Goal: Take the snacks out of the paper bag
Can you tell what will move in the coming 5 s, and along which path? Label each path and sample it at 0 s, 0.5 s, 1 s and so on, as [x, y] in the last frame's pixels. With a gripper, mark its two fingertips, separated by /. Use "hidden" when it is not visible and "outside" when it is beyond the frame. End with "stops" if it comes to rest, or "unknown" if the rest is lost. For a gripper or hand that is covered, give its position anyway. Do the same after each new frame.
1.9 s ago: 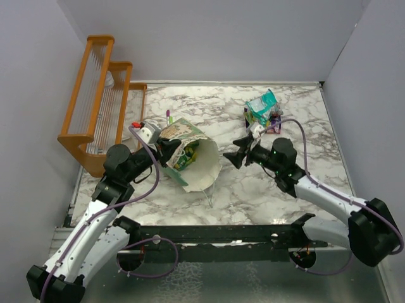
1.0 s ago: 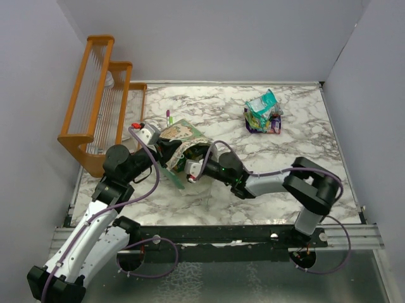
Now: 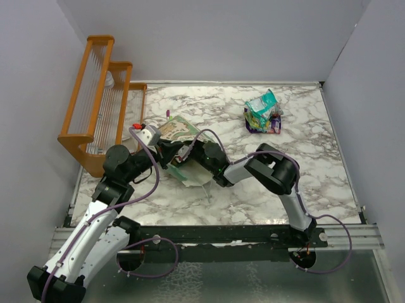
green patterned paper bag: [185, 151] [184, 150] [189, 158] [190, 162] [187, 161] [184, 161] [181, 153] [181, 148] [183, 153] [185, 155] [186, 155]
green and yellow snack bag: hidden hidden hidden [187, 163] [186, 164] [186, 162] [189, 154] [187, 150] [189, 152] [201, 154] [225, 145]
robot's left gripper: [183, 143]/[183, 143] [183, 143]/[183, 143] [184, 143]/[184, 143] [182, 139]/[182, 139] [181, 132]/[181, 132] [179, 134]/[179, 134] [180, 137]/[180, 137] [179, 138]/[179, 138] [179, 138]/[179, 138] [177, 136]/[177, 136] [174, 136]/[174, 136]
robot's right gripper: [179, 144]/[186, 129] [183, 137]/[183, 136] [188, 145]/[188, 145] [189, 148]/[189, 147] [191, 151]/[191, 150] [193, 161]/[193, 160] [190, 168]/[198, 153] [192, 147]/[193, 145] [195, 150]/[195, 149] [208, 165]/[209, 163] [235, 160]/[235, 158]

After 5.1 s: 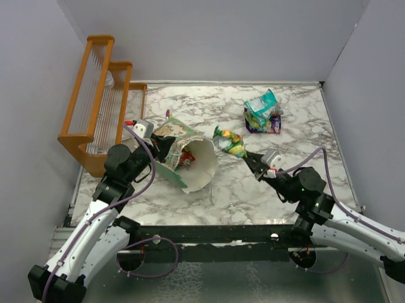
green and yellow snack bag: [230, 143] [260, 102] [266, 98] [260, 104] stops
robot's left gripper: [174, 136]/[174, 136] [175, 136]/[175, 136] [175, 136]/[175, 136] [175, 137]/[175, 137] [176, 137]/[176, 137] [177, 137]/[177, 137] [179, 138]/[179, 138] [176, 139]/[176, 139] [178, 145]/[178, 145] stops
robot's right gripper: [239, 151]/[240, 150] [262, 110]/[263, 110] [270, 102]/[271, 103] [267, 104]/[268, 105] [270, 108]/[270, 110] [268, 108]/[270, 114] [276, 113]/[281, 121] [230, 147]/[240, 135] [198, 191]/[197, 174] [182, 179]/[183, 162] [176, 168]/[179, 155]

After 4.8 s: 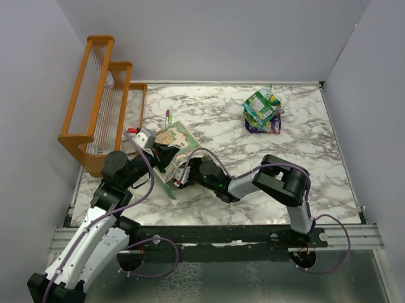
small red snack packet: hidden hidden [182, 167] [192, 174] [221, 166] [258, 126] [259, 136] hidden [259, 143] stops
robot's left gripper: [180, 146]/[180, 146] [180, 147]/[180, 147] [179, 146]/[179, 146] [175, 144]/[175, 144] [171, 142]/[171, 142] [171, 141]/[171, 141] [170, 141]/[170, 141] [169, 141]/[169, 141] [170, 142]/[170, 142] [169, 142]/[169, 142] [172, 144]/[172, 144]
robot's right gripper: [178, 171]/[181, 156] [176, 164]/[178, 159] [180, 165]/[181, 162] [196, 178]/[196, 175] [225, 170]/[227, 167] [257, 134]/[260, 133] [265, 145]/[268, 144] [261, 143]/[264, 142] [253, 136]/[268, 130] [218, 176]/[223, 158] [180, 190]/[179, 173]

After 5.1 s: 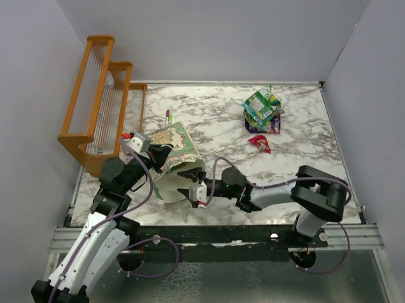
purple candy bag: hidden hidden hidden hidden hidden [173, 174] [178, 178] [188, 176] [230, 120] [261, 93] [267, 88]
robot's right gripper: [177, 190]/[177, 175] [163, 182]/[163, 169] [160, 171]/[156, 160] [157, 168]/[153, 164] [163, 171]/[162, 170] [170, 176]/[169, 175] [185, 181]/[185, 179] [196, 180]/[197, 179] [247, 116]/[248, 115] [265, 88]/[266, 88] [276, 83]/[276, 84]

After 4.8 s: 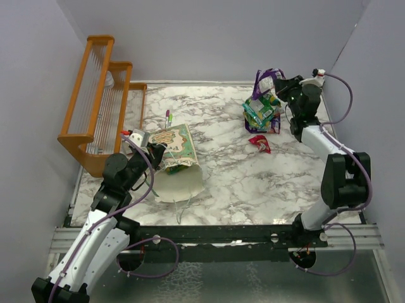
purple candy bag: [268, 83] [265, 95] [265, 98] [266, 97] [266, 98] [267, 99] [268, 100] [265, 101] [249, 110] [214, 124] [206, 127]
robot's right gripper: [274, 80]/[275, 81] [275, 94]/[275, 95] [278, 100]/[278, 101] [277, 101]/[278, 102] [277, 100]/[279, 102] [281, 100]/[281, 100] [281, 104]/[282, 106] [280, 103]/[284, 107] [283, 98]/[292, 105] [264, 111]/[276, 114] [215, 155]/[223, 138]

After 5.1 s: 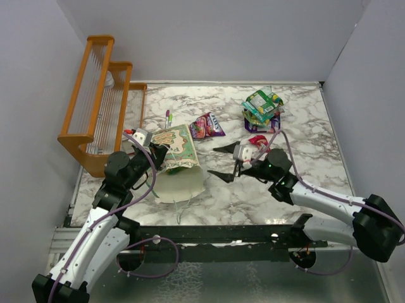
green and yellow snack bag: [175, 162] hidden hidden hidden hidden hidden hidden [182, 185] [203, 181] [230, 144] [232, 121]
robot's right gripper: [208, 170]/[212, 150] [177, 197]/[174, 180] [166, 179]/[162, 166] [169, 175]/[167, 162] [169, 163]/[169, 159] [171, 162]/[171, 161] [179, 174]/[179, 173] [187, 179]/[187, 177] [207, 170]/[207, 169] [239, 123]/[240, 122] [245, 111]/[246, 111]

